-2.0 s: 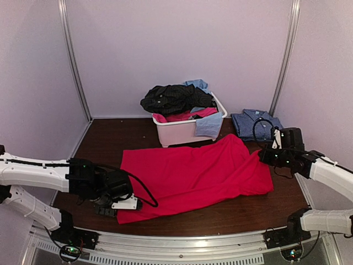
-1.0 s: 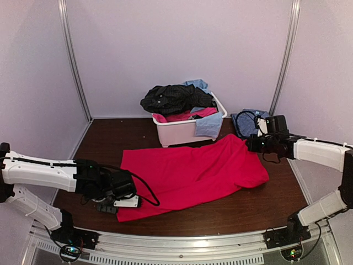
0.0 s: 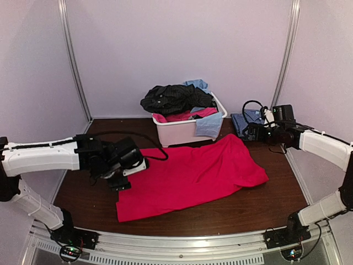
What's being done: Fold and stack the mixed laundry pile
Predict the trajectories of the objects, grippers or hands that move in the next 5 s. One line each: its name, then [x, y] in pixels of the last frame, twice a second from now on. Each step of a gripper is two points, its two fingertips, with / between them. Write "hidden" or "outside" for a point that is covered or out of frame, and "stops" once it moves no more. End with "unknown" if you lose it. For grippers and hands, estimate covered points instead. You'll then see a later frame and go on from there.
red T-shirt: [187, 175] [187, 175] [187, 174] [185, 170] stops
robot's left gripper: [118, 159]/[124, 182] [125, 183]/[137, 185] [125, 180]/[131, 179] [115, 164]/[124, 162] [110, 180]/[119, 177] [109, 184]/[118, 181] [108, 188]/[118, 185] [109, 188]/[115, 186] [114, 185]/[114, 185] [114, 178]/[114, 178] [114, 175]/[114, 175]
robot's right gripper: [243, 132]/[259, 136] [247, 160]/[260, 165] [246, 169]/[258, 173] [238, 161]/[245, 162] [208, 158]/[213, 156] [216, 161]/[225, 159] [218, 160]/[224, 158] [222, 158]/[222, 158] [223, 156]/[223, 156] [227, 152]/[227, 152] [233, 149]/[233, 149]

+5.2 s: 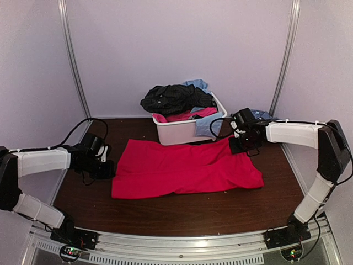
red T-shirt: [186, 167] [186, 168] [186, 168] [185, 169] [183, 177] [182, 180] [182, 180] [181, 184] [180, 189] stops
robot's left gripper: [114, 175]/[114, 175] [109, 177]/[119, 175] [110, 193]/[119, 190] [111, 189]/[111, 189] [104, 194]/[104, 194] [100, 178]/[113, 174] [125, 173]/[132, 172] [118, 190]/[122, 189] [113, 153]/[124, 149] [116, 150]/[127, 147] [122, 151]/[125, 150]
robot's right gripper: [234, 148]/[234, 148] [240, 152]/[251, 152] [250, 175]/[260, 177] [257, 182]/[257, 182] [262, 196]/[262, 196] [250, 165]/[264, 171] [227, 163]/[236, 166] [229, 177]/[236, 179] [238, 142]/[247, 146] [236, 150]/[245, 153] [235, 151]/[238, 153]

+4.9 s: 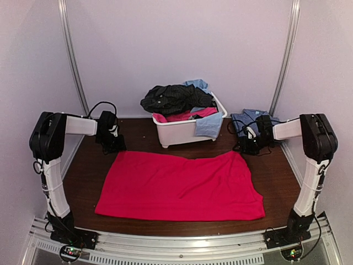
red T-shirt: [180, 189] [180, 190] [181, 191] [181, 192] [181, 192] [181, 192] [181, 192] [184, 178] [184, 177] [184, 181] [183, 186]
robot's left gripper: [120, 151]/[126, 150] [123, 148]/[123, 148] [112, 159]/[112, 159] [108, 168]/[108, 168] [108, 168]/[108, 168] [108, 167]/[108, 167] [108, 166]/[108, 166] [113, 145]/[113, 145] [118, 145]/[118, 145] [111, 145]/[111, 145] [108, 158]/[108, 158]
robot's right gripper: [234, 149]/[241, 152] [239, 145]/[239, 145] [235, 169]/[235, 169] [229, 192]/[235, 193] [234, 161]/[242, 164] [230, 168]/[237, 172] [230, 163]/[230, 163] [242, 121]/[242, 121] [236, 115]/[236, 115] [237, 122]/[237, 122] [241, 140]/[241, 140]

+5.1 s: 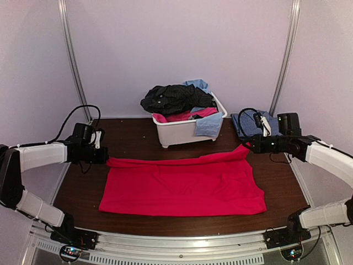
robot's left gripper: [108, 157]/[108, 157] [107, 164]/[107, 164] [103, 166]/[107, 166] [107, 161]/[112, 161] [110, 182]/[112, 182] [107, 165]/[113, 164] [109, 161]/[115, 160] [111, 159]/[118, 158] [115, 163]/[121, 162] [108, 164]/[117, 163] [111, 166]/[119, 163]
robot's right gripper: [242, 144]/[242, 144] [240, 165]/[240, 165] [242, 171]/[242, 171] [245, 176]/[245, 176] [247, 182]/[247, 182] [245, 192]/[245, 192] [233, 189]/[233, 189] [224, 191]/[234, 192] [225, 164]/[231, 164] [240, 160]/[248, 162] [242, 165]/[249, 167]

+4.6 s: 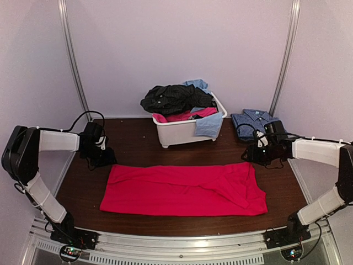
red T-shirt: [183, 190] [182, 187] [181, 184] stops
robot's left gripper: [107, 164]/[117, 162] [112, 165]/[119, 163] [110, 164]/[110, 164] [106, 153]/[113, 151] [125, 159]/[131, 159] [123, 165]/[129, 164] [122, 163]/[129, 163] [122, 162]/[129, 162] [123, 160]/[130, 160] [119, 168]/[125, 167] [115, 173]/[122, 171]
robot's right gripper: [242, 158]/[250, 160] [242, 166]/[247, 168] [246, 162]/[246, 162] [242, 148]/[249, 151] [222, 163]/[228, 164] [214, 168]/[220, 167] [214, 174]/[214, 174] [212, 192]/[212, 192] [205, 194]/[210, 192] [189, 163]/[193, 161] [188, 178]/[192, 174]

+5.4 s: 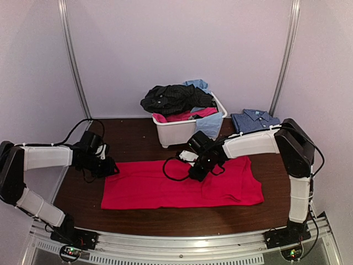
red T-shirt: [181, 183] [181, 183] [181, 183] [181, 183] [181, 183] [181, 183] [181, 183] [182, 181] [188, 179] [191, 180] [187, 181]
robot's left gripper: [112, 173]/[119, 172] [108, 179]/[115, 176] [109, 181]/[113, 179] [107, 174]/[108, 174] [103, 175]/[110, 174] [105, 177]/[111, 176] [123, 159]/[129, 159] [125, 171]/[130, 171] [140, 174]/[144, 175] [144, 185]/[149, 186] [130, 182]/[136, 184]
robot's right gripper: [191, 178]/[193, 175] [193, 175]/[193, 175] [194, 173]/[194, 173] [194, 172]/[194, 172] [192, 181]/[195, 177] [189, 186]/[192, 182] [204, 182]/[210, 178] [217, 177]/[223, 176] [228, 162]/[234, 161] [236, 161]/[242, 161] [246, 159]/[252, 160]

